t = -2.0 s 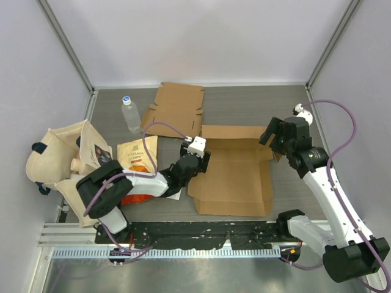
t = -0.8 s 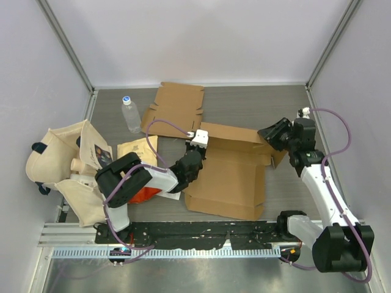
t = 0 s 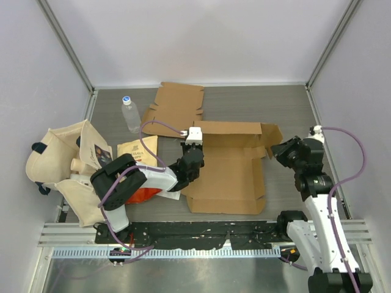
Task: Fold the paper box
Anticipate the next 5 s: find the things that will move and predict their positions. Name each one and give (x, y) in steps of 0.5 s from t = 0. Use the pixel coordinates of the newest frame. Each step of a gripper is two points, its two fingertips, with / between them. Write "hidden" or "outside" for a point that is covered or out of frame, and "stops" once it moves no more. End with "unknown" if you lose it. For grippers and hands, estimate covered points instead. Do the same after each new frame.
robot's right gripper: (272, 147)/(273, 149) (265, 152)/(265, 152) (273, 153)/(274, 153) (263, 147)/(263, 147) (251, 150)/(251, 151) (249, 150)/(249, 150) (263, 155)/(269, 160) (264, 174)/(264, 174) (265, 162)/(266, 163) (269, 139)/(283, 147) (267, 141)/(268, 141)

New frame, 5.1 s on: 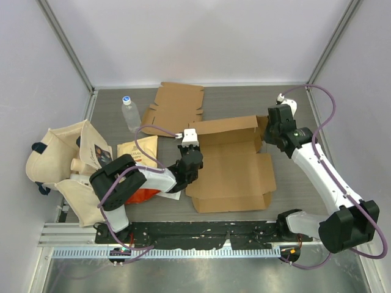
brown cardboard box: (230, 165) (227, 167) (224, 169) (225, 171) (225, 172) (225, 168) (226, 167) (227, 167) (225, 168) (223, 169) (221, 172)
robot's left gripper: (192, 140)/(194, 140) (192, 140)/(194, 140) (186, 144)/(197, 145) (240, 180)/(242, 181) (250, 175)/(250, 175) (251, 167)/(252, 167) (255, 173)/(256, 174) (254, 171)/(254, 171) (250, 177)/(256, 180) (242, 161)/(257, 168) (252, 152)/(253, 152)
robot's right gripper: (269, 136)/(270, 137) (264, 140)/(264, 140) (266, 145)/(267, 146) (265, 143)/(265, 143) (264, 144)/(265, 144) (263, 141)/(263, 141) (264, 147)/(265, 147) (265, 149)/(265, 149) (260, 153)/(261, 153) (259, 152)/(259, 153) (256, 149)/(257, 149)

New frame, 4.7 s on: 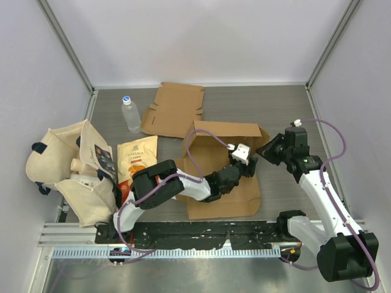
brown cardboard box: (222, 170) (220, 173) (213, 176) (213, 177) (213, 178) (219, 179) (218, 179) (216, 179) (215, 179) stops
small white plastic packet: (167, 187) (167, 187) (167, 188) (167, 188) (167, 188) (173, 195) (172, 196) (171, 197) stops
robot's left gripper: (246, 152)/(256, 157) (248, 152)/(248, 152) (239, 154)/(239, 154) (238, 156)/(239, 156) (235, 158)/(236, 158) (230, 155)/(230, 155) (227, 154)/(227, 154) (226, 156)/(227, 156) (222, 158)/(230, 166) (184, 113)/(199, 117) (204, 125)/(212, 127)
robot's right gripper: (257, 151)/(258, 151) (252, 144)/(262, 149) (248, 129)/(264, 132) (235, 134)/(250, 133) (239, 136)/(245, 136) (239, 135)/(244, 136) (238, 147)/(252, 145) (228, 149)/(239, 143) (224, 149)/(233, 142) (221, 150)/(229, 143) (219, 149)/(228, 143)

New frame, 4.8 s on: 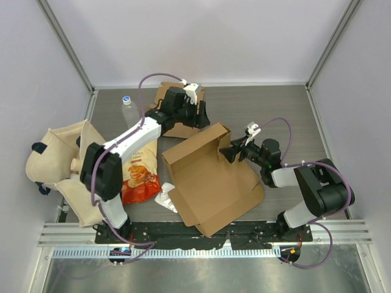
brown cardboard box: (213, 179) (213, 180) (212, 179) (210, 178) (209, 176) (214, 169) (223, 165) (226, 163) (226, 164) (232, 149) (232, 151)
small white plastic packet: (169, 197) (168, 199) (170, 198) (171, 197) (173, 197) (176, 187) (179, 184) (181, 183) stops
robot's left gripper: (199, 120)/(209, 122) (212, 129)/(216, 130) (212, 132)/(216, 132) (215, 129)/(218, 129) (207, 124)/(216, 124) (180, 112)/(195, 113) (181, 175)/(194, 176) (170, 175)/(188, 173) (183, 179)/(184, 179) (192, 155)/(193, 155) (191, 157)/(191, 157)
robot's right gripper: (220, 149)/(230, 142) (217, 144)/(221, 142) (218, 137)/(219, 136) (218, 136)/(220, 135) (233, 140)/(241, 140) (249, 141)/(251, 141) (264, 143)/(266, 144) (254, 144)/(270, 150) (256, 154)/(274, 161) (221, 157)/(240, 150) (206, 179)/(219, 165)

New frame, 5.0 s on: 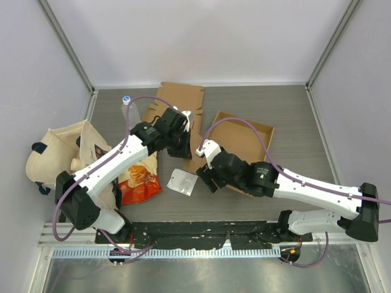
brown cardboard box: (232, 151) (232, 147) (235, 149) (237, 151) (237, 150) (234, 148) (233, 147) (233, 150) (233, 152) (238, 150) (247, 146)
robot's left gripper: (191, 157)/(191, 157) (189, 153)/(190, 153) (165, 136)/(182, 139) (201, 138)/(218, 151) (214, 121)/(227, 133) (222, 130)/(224, 134) (216, 122)/(216, 122) (218, 127)/(218, 128) (218, 127)/(218, 128) (214, 116)/(217, 126) (169, 129)/(191, 136)
robot's right gripper: (206, 179)/(219, 165) (220, 167)/(223, 165) (238, 133)/(239, 133) (238, 123)/(239, 123) (239, 123)/(239, 124) (239, 120)/(242, 128) (243, 123)/(265, 112) (229, 121)/(235, 107) (233, 126)/(240, 110) (231, 125)/(231, 124) (244, 115)/(245, 115)

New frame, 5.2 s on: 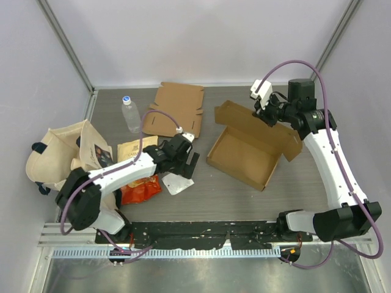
brown cardboard box: (252, 145) (248, 146) (246, 147) (245, 147) (242, 144) (241, 143) (241, 141) (240, 139) (239, 139) (239, 138) (246, 140)
small white plastic packet: (178, 181) (177, 180) (184, 175) (222, 147) (232, 159) (230, 157) (231, 156) (230, 158) (229, 159) (227, 159) (235, 161)
robot's left gripper: (170, 165)/(190, 172) (175, 178)/(193, 184) (179, 179)/(182, 180) (216, 144)/(236, 151) (185, 119)/(202, 126) (205, 115)/(209, 119) (210, 117)/(211, 117) (208, 115)/(209, 115) (208, 115)/(208, 115) (212, 114)/(212, 115) (217, 119)/(217, 119)
robot's right gripper: (253, 114)/(254, 113) (251, 115)/(251, 114) (247, 116)/(247, 116) (242, 118)/(242, 117) (239, 116)/(240, 116) (238, 116)/(238, 115) (250, 108)/(269, 105) (284, 128)/(301, 133) (271, 135)/(286, 136) (277, 134)/(278, 134) (281, 132)/(282, 133)

